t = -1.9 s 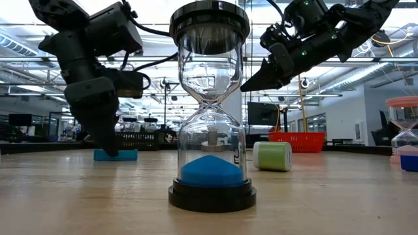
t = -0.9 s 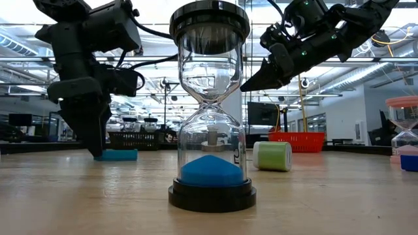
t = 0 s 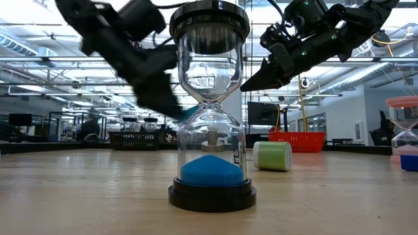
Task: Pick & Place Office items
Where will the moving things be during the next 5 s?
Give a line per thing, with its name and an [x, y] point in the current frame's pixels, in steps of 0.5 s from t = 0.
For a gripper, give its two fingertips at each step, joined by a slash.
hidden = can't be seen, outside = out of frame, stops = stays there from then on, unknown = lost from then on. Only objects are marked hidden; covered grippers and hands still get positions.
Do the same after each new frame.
teal rectangular block: [194, 112] [237, 125] [241, 144] [239, 151] [239, 151] [239, 151] [239, 151] [239, 151] [239, 151] [246, 141] [263, 115]
robot's left gripper: [180, 120]/[183, 117] [235, 139]/[241, 138] [229, 154]/[237, 154] [206, 141]/[208, 141] [177, 91]/[177, 91] [168, 92]/[168, 91] stops
robot's right gripper: [240, 97]/[240, 97] [238, 92]/[238, 92] [238, 93]/[238, 93] [239, 94]/[239, 94] [242, 98]/[242, 98] [241, 118]/[241, 118] [239, 130]/[239, 130] [245, 141]/[242, 140] [240, 152]/[238, 150] [244, 165]/[243, 164] [255, 128]/[258, 129]

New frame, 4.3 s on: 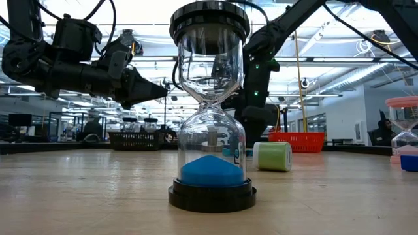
teal rectangular block: [239, 151] [256, 125] [277, 109] [306, 127] hidden hidden hidden hidden hidden hidden hidden
robot's right gripper: [244, 165]/[241, 163] [247, 154]/[248, 153] [277, 115]/[283, 115] [301, 140]/[310, 140] [303, 143]/[312, 143] [304, 144]/[314, 145] [305, 146]/[316, 147] [305, 145]/[315, 146] [294, 120]/[295, 120] [279, 98]/[279, 98] [266, 77]/[266, 78]

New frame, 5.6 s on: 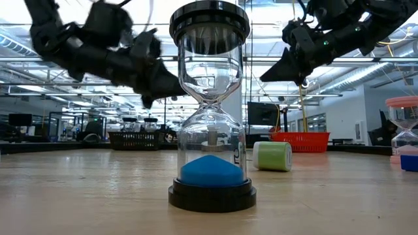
dark blue rectangular block: [411, 163] [411, 163] [411, 163] [411, 163] [411, 163] [412, 163] [311, 108] hidden hidden hidden hidden
robot's left gripper: [191, 90]/[192, 89] [207, 88]/[208, 88] [227, 95]/[227, 94] [225, 107]/[225, 107] [225, 108]/[225, 107] [224, 108]/[225, 107] [198, 86]/[198, 86] [199, 54]/[200, 39] [222, 49]/[227, 31] [225, 39]/[231, 25] [224, 47]/[228, 39]
robot's right gripper: [261, 86]/[261, 86] [260, 87]/[260, 87] [284, 92]/[284, 93] [384, 118]/[353, 121] outside/[394, 170] outside/[409, 185] [321, 121]/[308, 119] [227, 31]/[225, 40] [222, 17]/[219, 28] [224, 12]/[220, 24] [224, 12]/[222, 27]

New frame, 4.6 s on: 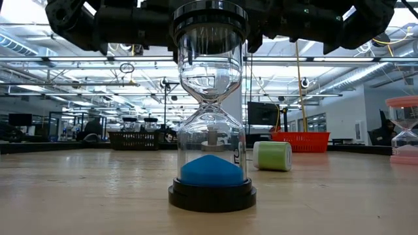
dark blue rectangular block: hidden [208, 69] [221, 97] [232, 129] [235, 146] [236, 153] stops
robot's left gripper: [228, 37]/[232, 26] [219, 54]/[222, 48] [209, 115]/[215, 110] [234, 148]/[239, 149] [226, 154]/[230, 158] [197, 131]/[197, 132] [173, 106]/[173, 106] [174, 92]/[174, 91] stops
robot's right gripper: [224, 11]/[220, 23] [229, 14]/[228, 29] [252, 46]/[256, 48] [254, 47]/[254, 47] [254, 47]/[254, 47] [258, 61]/[259, 62] [253, 85]/[254, 86] [245, 117]/[247, 117] [243, 109]/[248, 111] [231, 114]/[241, 116] [240, 117]/[241, 117]

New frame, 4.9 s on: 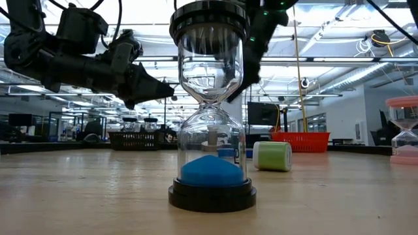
dark blue rectangular block: [236, 153] [236, 153] [236, 153] [236, 153] [236, 153] [239, 150] [254, 134] [266, 121] hidden hidden hidden
robot's right gripper: [233, 111]/[234, 112] [245, 127]/[246, 128] [245, 131]/[246, 131] [228, 142]/[230, 143] [230, 157]/[231, 155] [237, 168]/[238, 165] [232, 147]/[235, 147] [271, 131]/[280, 131] [293, 142]/[302, 142] [295, 149]/[305, 150] [293, 148]/[306, 148]

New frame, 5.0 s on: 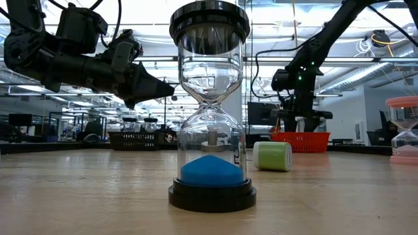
robot's left gripper: [174, 91]/[175, 90] [174, 91]/[175, 90] [174, 91]/[175, 90] [174, 91]/[175, 90] [175, 90]/[175, 88] [192, 81]/[192, 81] [206, 55]/[206, 54] [190, 36]/[196, 16] [213, 26]/outside [215, 48]/outside [216, 71]/[251, 12]
robot's right gripper: [293, 148]/[306, 148] [294, 120]/[299, 121] [296, 143]/[296, 143] [302, 147]/[302, 147] [293, 113]/[293, 113] [281, 99]/[281, 99] [275, 85]/[275, 85] stops

